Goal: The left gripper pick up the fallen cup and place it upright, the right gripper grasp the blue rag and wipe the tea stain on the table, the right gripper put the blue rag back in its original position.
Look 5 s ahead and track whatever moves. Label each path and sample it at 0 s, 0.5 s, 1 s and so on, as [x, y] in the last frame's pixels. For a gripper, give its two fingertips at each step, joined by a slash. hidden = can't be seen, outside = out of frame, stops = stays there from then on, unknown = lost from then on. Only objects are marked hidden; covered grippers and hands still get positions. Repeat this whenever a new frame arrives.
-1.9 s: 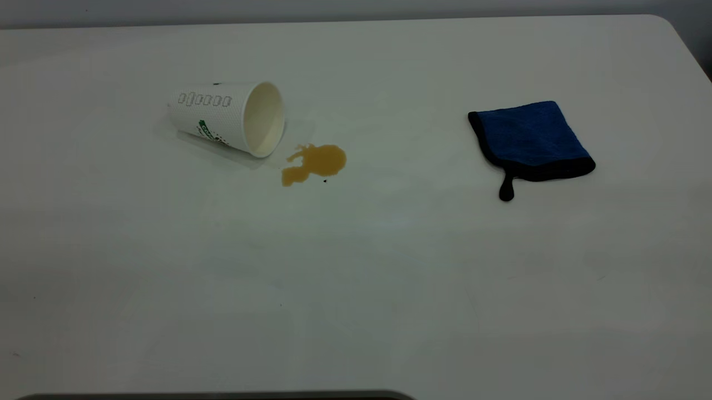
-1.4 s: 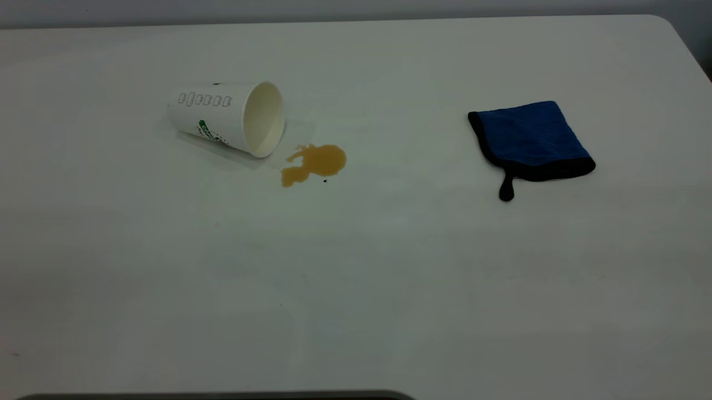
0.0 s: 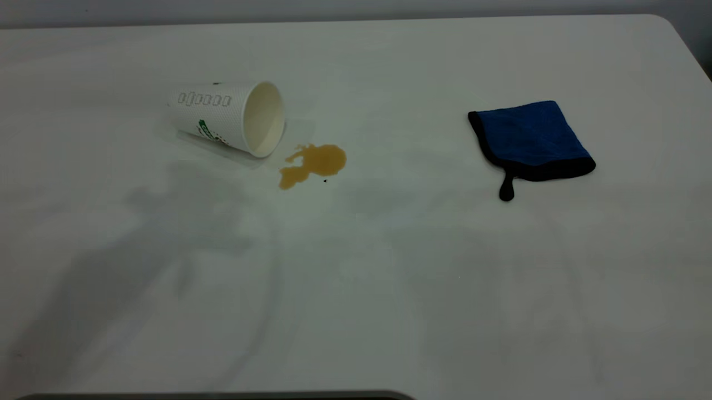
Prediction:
white paper cup: [229, 118] [229, 118] [229, 118] [229, 118] [228, 118] [225, 107] [222, 97] [219, 93] [216, 91] [196, 96] [195, 98]
robot's left gripper: outside [240, 19]/[280, 39] [279, 72]/[315, 93] [272, 88]/[307, 108] [262, 104]/[294, 126] [257, 103]/[280, 119] [240, 46]/[240, 46] [152, 34]/[152, 34] [189, 62]/[189, 62] [169, 64]/[169, 64] [168, 75]/[174, 75]

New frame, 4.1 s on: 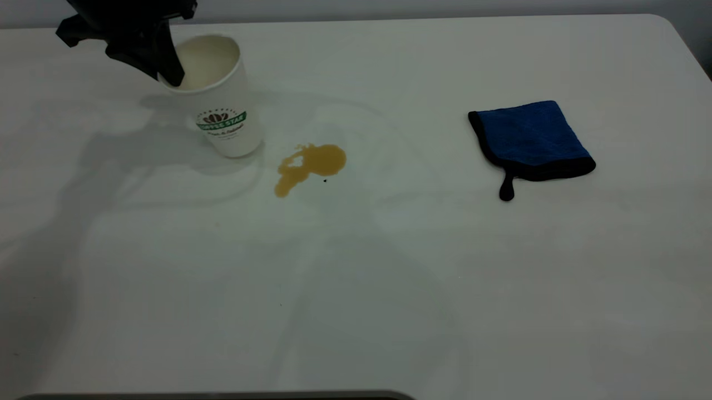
white paper cup: [214, 96] [192, 97] [196, 98] [190, 95] stops
robot's left gripper: [188, 65]/[188, 65] [169, 63]/[169, 63] [165, 77]/[176, 76] [146, 54]/[183, 51] outside outside stops

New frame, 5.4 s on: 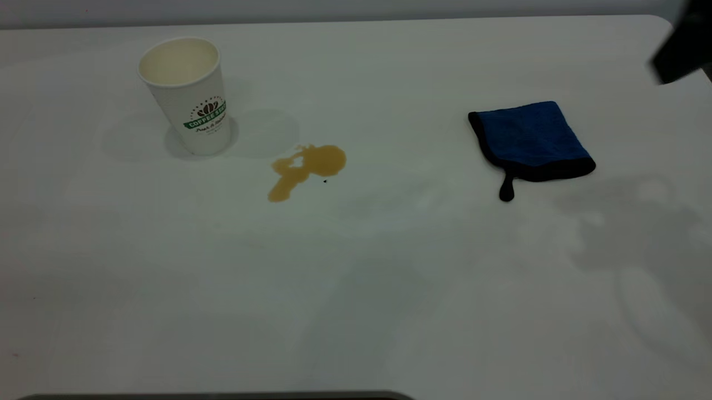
blue rag with black trim: [531, 142] [530, 142] [529, 142] [480, 129] [405, 118] [349, 154] [320, 186] [359, 154] [326, 176] [329, 201] [386, 171]
robot's right gripper: [659, 65]/[707, 51] [551, 100]/[587, 86] [518, 148]/[549, 132] [510, 143]/[513, 141] [401, 111]/[403, 109] [345, 150]/[346, 148] [309, 209]/[311, 207] [384, 135]/[385, 133] [307, 164]/[308, 163] [331, 226]/[332, 224] [337, 164]/[339, 163]

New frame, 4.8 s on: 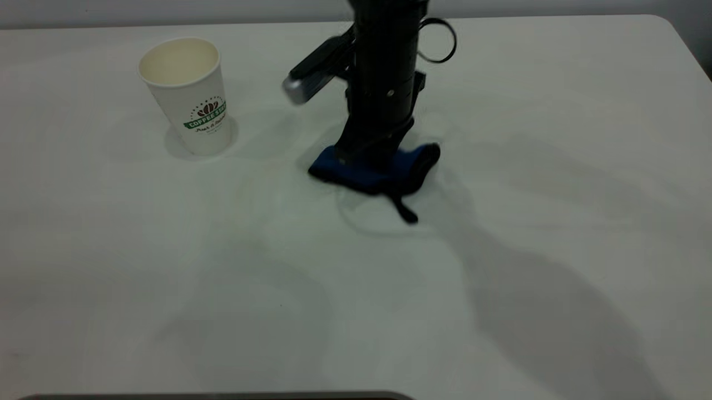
blue rag with black trim: [375, 170] [398, 172] [422, 173] [503, 139] stops
robot's right gripper: [376, 168]/[377, 166] [277, 227]/[278, 225] [424, 173]/[426, 171] [505, 139]/[508, 137] [492, 72]/[526, 57] outside outside outside stops

